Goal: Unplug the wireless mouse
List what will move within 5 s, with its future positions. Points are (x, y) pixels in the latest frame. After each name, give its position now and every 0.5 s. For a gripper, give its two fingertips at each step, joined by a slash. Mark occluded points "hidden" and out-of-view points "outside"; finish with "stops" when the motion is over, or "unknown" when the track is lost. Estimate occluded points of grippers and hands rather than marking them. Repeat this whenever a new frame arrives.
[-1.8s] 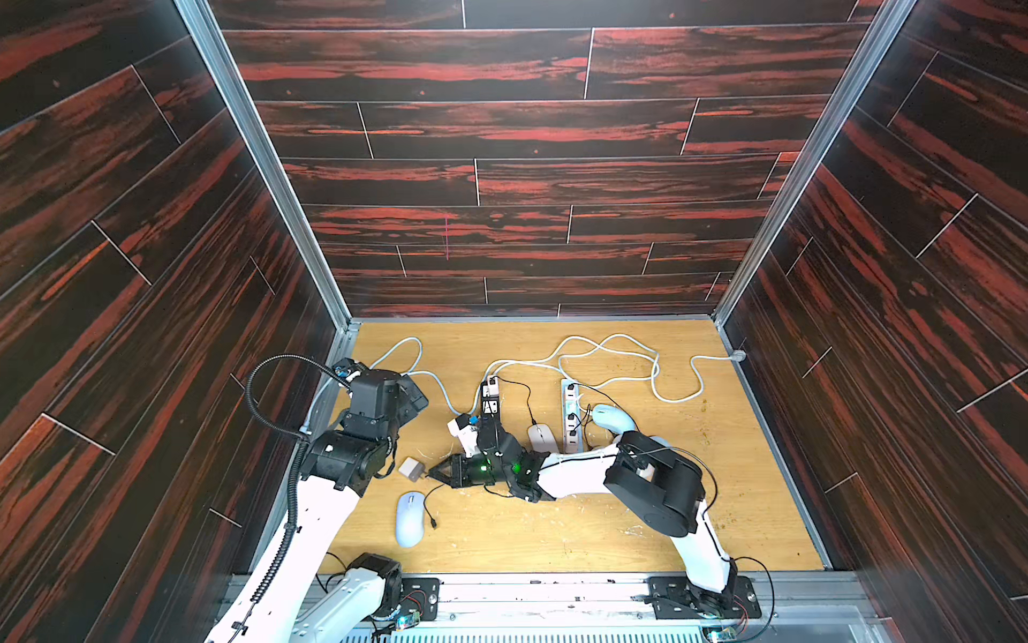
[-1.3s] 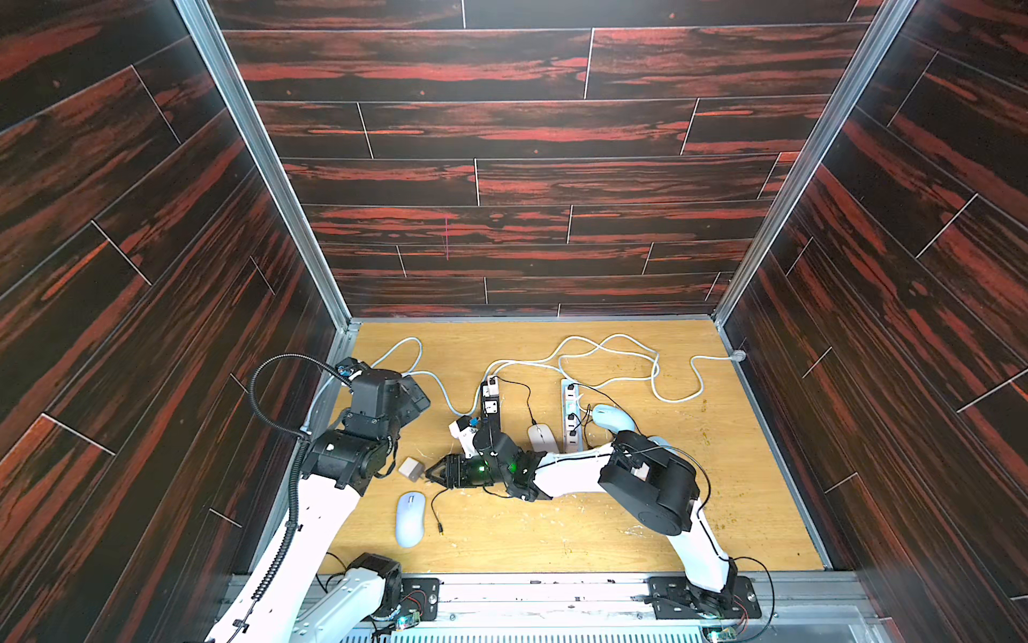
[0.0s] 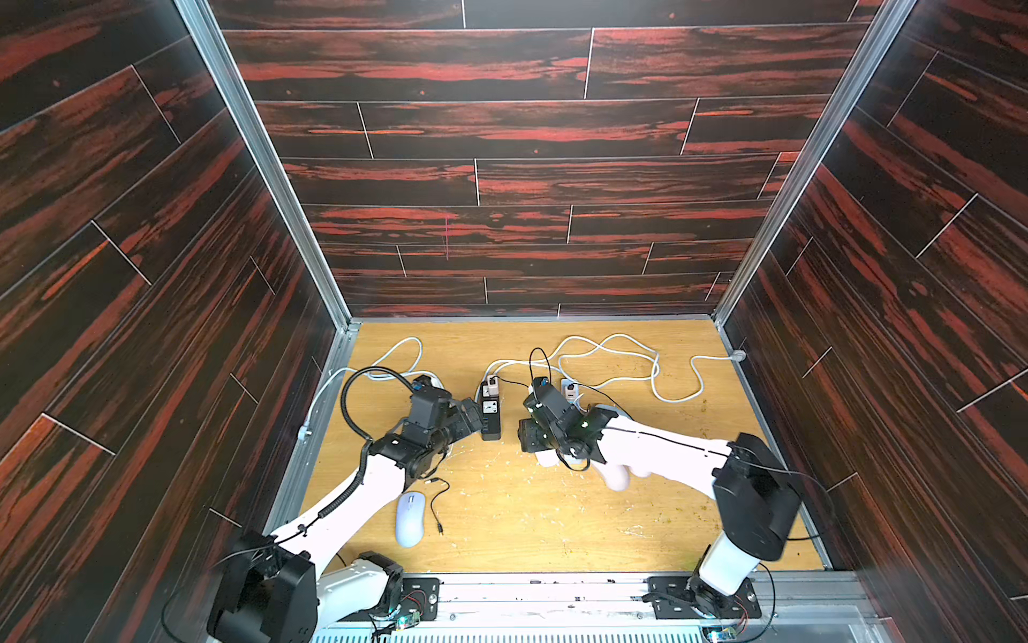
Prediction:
white wireless mouse: (543, 445) (543, 445) (543, 445) (542, 449) (539, 449) (529, 438) (526, 436) (523, 438) stops
short black USB cable: (520, 391) (520, 391) (520, 391) (520, 392) (518, 391) (512, 376) stops
robot's left gripper: (446, 425)/(479, 408) (438, 421)/(470, 401) (438, 420)/(470, 401) (439, 421)/(471, 402) (440, 418)/(471, 399) (479, 413)/(503, 398) (496, 420)/(513, 409) (500, 408)/(514, 400) (505, 409)/(513, 405) stops
robot's right gripper: (519, 428)/(541, 425) (523, 432)/(547, 429) (524, 438)/(550, 434) (524, 445)/(547, 441) (525, 451)/(546, 446) (520, 442)/(539, 434) (515, 439)/(533, 431) (512, 441)/(530, 433) stops

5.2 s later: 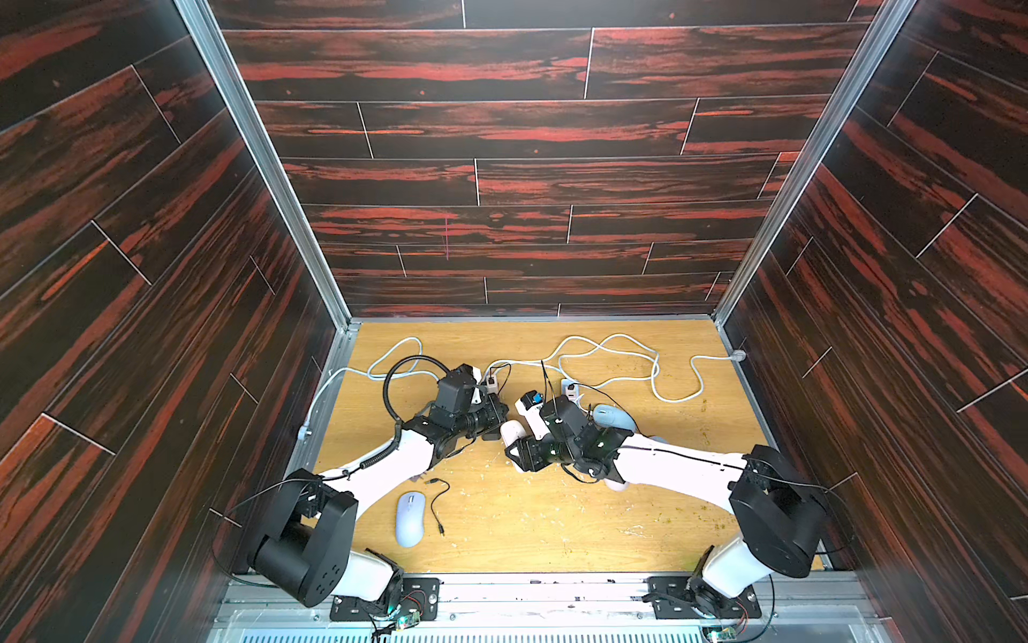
white wireless mouse: (516, 444) (516, 450) (527, 474) (508, 470) (482, 496) (474, 507) (466, 513) stops
short black USB cable: (504, 376) (504, 379) (493, 367) (494, 369) (490, 373) (488, 375) (488, 375) (487, 376) (480, 384) (479, 382) (476, 377)
robot's left gripper: (505, 409)/(507, 408) (506, 413)/(508, 412) (497, 390)/(499, 389) (492, 394)/(494, 393) (489, 398)/(490, 398) (487, 397)/(489, 397) (486, 401)/(488, 400) (483, 408)/(485, 407) (483, 426)/(484, 425) (481, 404)/(483, 403) (474, 397)/(475, 395)
robot's right gripper: (505, 448)/(523, 439) (505, 455)/(523, 448) (516, 479)/(535, 471) (492, 463)/(511, 461) (468, 496)/(487, 498) (452, 498)/(472, 503) (450, 502)/(476, 507) (482, 460)/(509, 461) (506, 397)/(528, 396) (493, 394)/(515, 390) (483, 376)/(504, 373)

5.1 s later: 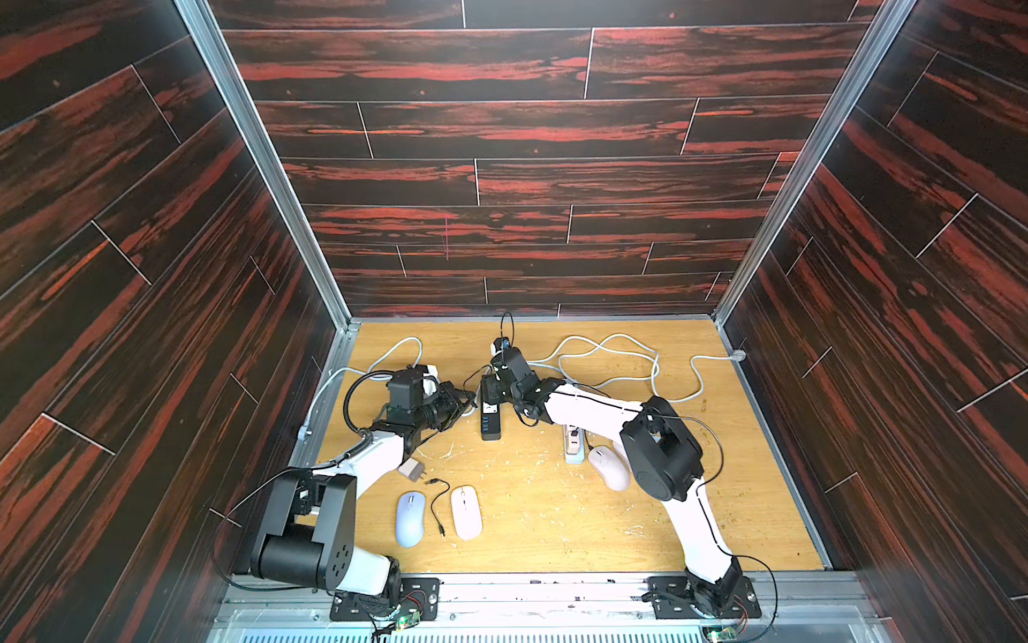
short black USB cable: (475, 376) (477, 381) (479, 385) (487, 387) (490, 387) (493, 387) (497, 387) (504, 384) (520, 384) (539, 386) (559, 389)
pale pink USB charger: hidden hidden (493, 392) (496, 391) (496, 391) (499, 394) (505, 390) (511, 381) (525, 376) (541, 376) (558, 376)
robot's left gripper: (473, 396)/(474, 395) (473, 396)/(474, 394) (459, 415)/(473, 401) (468, 428)/(489, 417) (478, 433)/(497, 424) (487, 426)/(495, 420) (488, 428)/(496, 422) (487, 428)/(495, 422) (487, 427)/(496, 421) (467, 432)/(489, 419) (462, 384)/(499, 381)
robot's right gripper: (482, 375)/(502, 372) (488, 375)/(498, 373) (491, 376)/(500, 376) (499, 376)/(507, 379) (497, 377)/(504, 380) (500, 383)/(507, 386) (507, 376)/(515, 379) (509, 369)/(516, 372) (525, 351)/(532, 353) (549, 360)/(558, 361) (563, 367)/(571, 367)

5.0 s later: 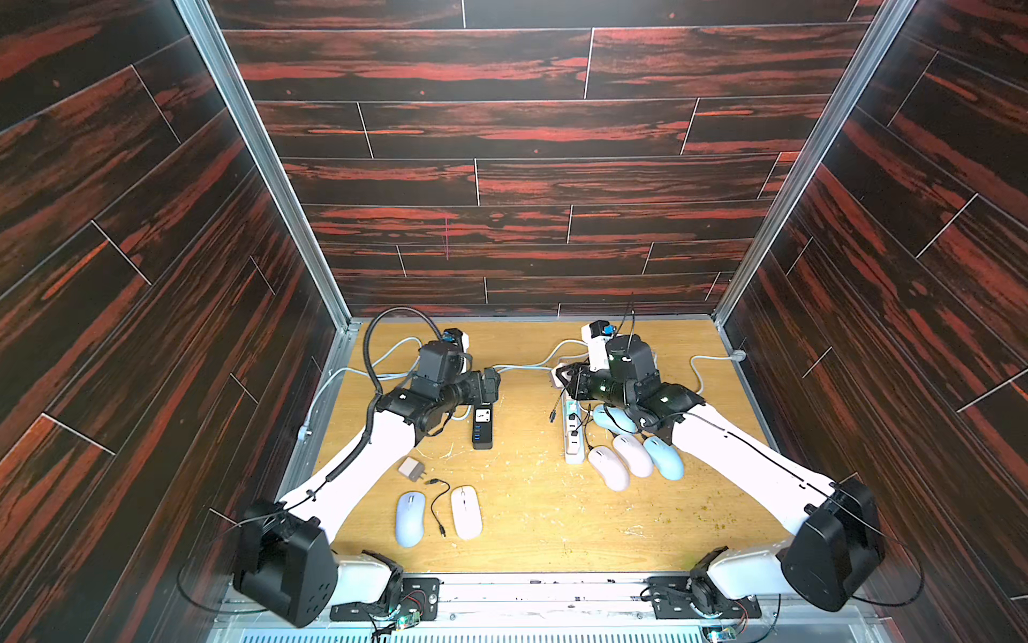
short black USB cable: (561, 389) (559, 393) (558, 401) (555, 406) (553, 409) (557, 409) (563, 409) (562, 412) (565, 412) (563, 416) (541, 440)
pale pink USB charger: (559, 376) (550, 375) (541, 383) (538, 389) (537, 391) (537, 391) (536, 392) (535, 395) (536, 397) (530, 398) (497, 392)
robot's left gripper: (462, 381)/(500, 380) (497, 372)/(530, 401) (523, 379)/(549, 417) (522, 373)/(547, 403) (531, 383)/(545, 399) (531, 383)/(544, 400) (533, 386)/(546, 403) (533, 389)/(545, 406) (532, 389)/(545, 406) (530, 395)/(542, 413) (516, 400)/(529, 415)
robot's right gripper: (563, 367)/(571, 367) (553, 365)/(560, 363) (541, 377)/(548, 375) (537, 384)/(543, 382) (534, 388)/(540, 385) (545, 384)/(561, 376) (547, 382)/(555, 377) (544, 388)/(547, 386) (545, 387)/(547, 386) (561, 378)/(564, 376) (562, 376)/(565, 375)

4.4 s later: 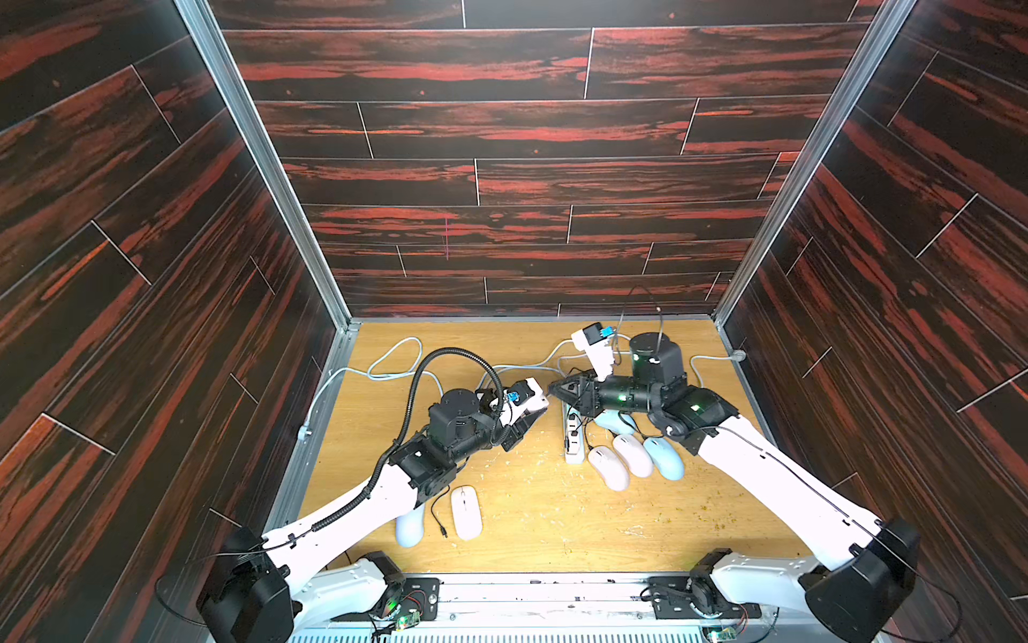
short black USB cable: (567, 412) (545, 436) (524, 460) (495, 492) (490, 494) (483, 491) (476, 489) (480, 484) (485, 479) stops
pale pink USB charger: (537, 399) (504, 393) (471, 387) (432, 384) (426, 386) hidden hidden hidden hidden hidden hidden
robot's left gripper: (532, 391)/(544, 409) (523, 399)/(536, 416) (463, 381)/(481, 385) (427, 382)/(446, 380) (421, 386)/(440, 383) (423, 388)/(442, 385) (411, 414)/(429, 407) (408, 417)/(425, 409) (407, 422)/(424, 414) (421, 445)/(439, 437) (441, 464)/(458, 457)
robot's right gripper: (554, 384)/(557, 383) (565, 370)/(568, 369) (523, 434)/(527, 432) (499, 469)/(502, 465) (495, 472)/(503, 461) (498, 459)/(510, 447) (489, 467)/(495, 462) (491, 476)/(492, 476) (501, 445)/(501, 445) (504, 441)/(505, 440) (532, 423)/(533, 422)

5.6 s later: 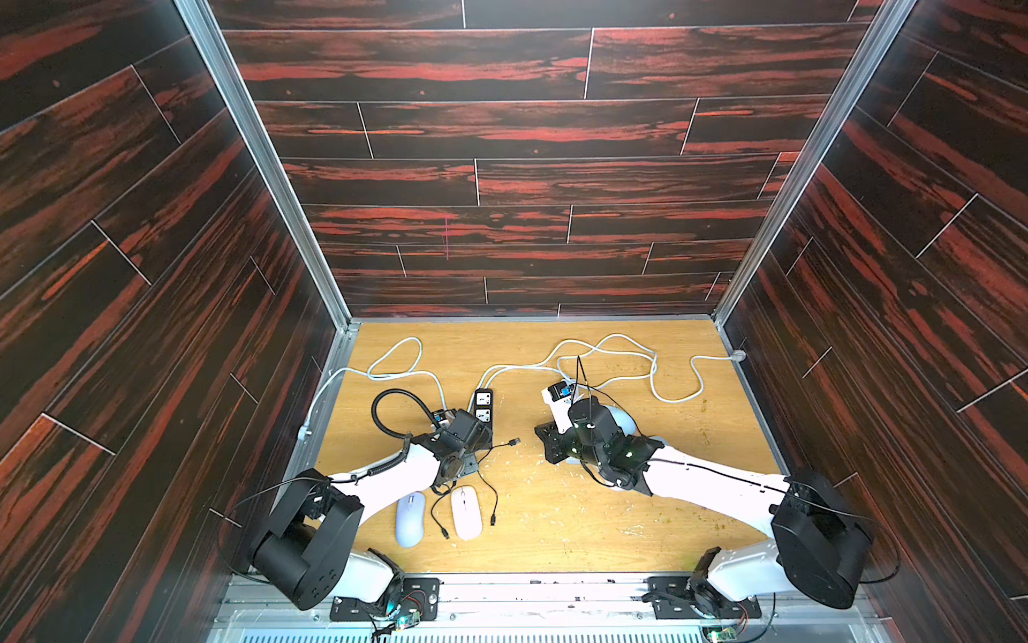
robot's left gripper: (447, 467)/(464, 461) (441, 461)/(466, 452) (457, 433)/(492, 427) (469, 430)/(491, 428) (470, 413)/(491, 409) (453, 402)/(491, 394) (460, 406)/(496, 396) (464, 404)/(500, 394) stops
robot's right gripper: (537, 425)/(538, 424) (540, 426)/(542, 425) (547, 423)/(549, 422) (554, 426)/(556, 425) (559, 427)/(561, 427) (575, 434)/(590, 432) (594, 460)/(616, 459) (592, 461)/(624, 458) (592, 466)/(620, 462) (588, 470)/(612, 467) (588, 469)/(609, 465)

